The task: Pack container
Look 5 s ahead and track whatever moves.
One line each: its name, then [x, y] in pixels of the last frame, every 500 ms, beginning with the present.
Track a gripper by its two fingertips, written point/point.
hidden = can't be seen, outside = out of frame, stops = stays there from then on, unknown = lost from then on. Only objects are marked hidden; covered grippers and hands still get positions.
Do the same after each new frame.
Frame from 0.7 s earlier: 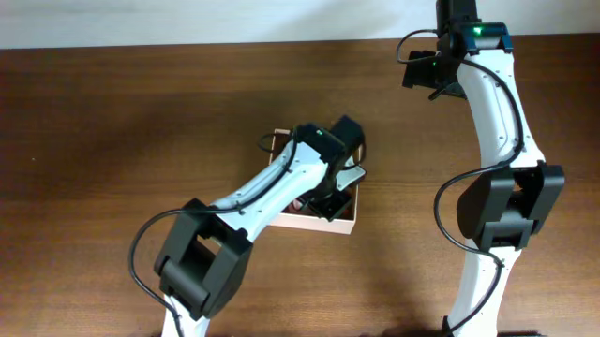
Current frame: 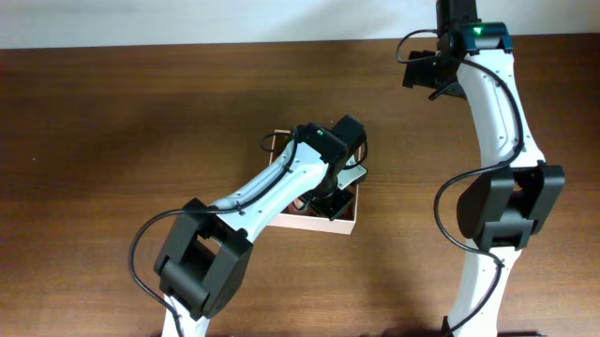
robot's left gripper: [328, 214]/[328, 214] [330, 212]/[330, 212] [319, 149]/[325, 153] [217, 96]/[255, 103] [165, 97]/[213, 100] [132, 95]/[185, 96] [49, 52]/[116, 40] [65, 135]/[127, 118] [98, 206]/[155, 193] [119, 223]/[172, 213] [124, 230]/[176, 221]

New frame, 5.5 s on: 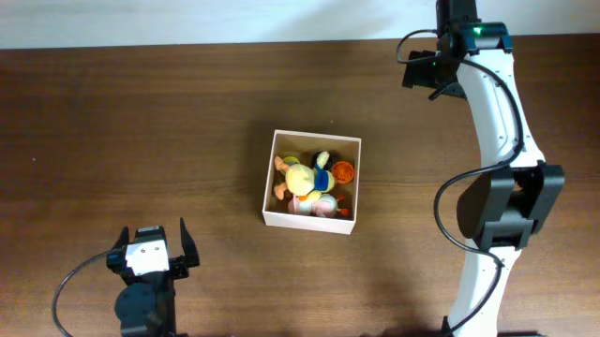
robot's right gripper: [412, 80]/[456, 90] [412, 80]/[456, 90] [409, 84]/[453, 93] [428, 35]/[482, 46] [454, 107]/[509, 123] [458, 177]/[508, 192] [437, 204]/[483, 214] [423, 214]/[467, 219] [417, 216]/[463, 217] stops

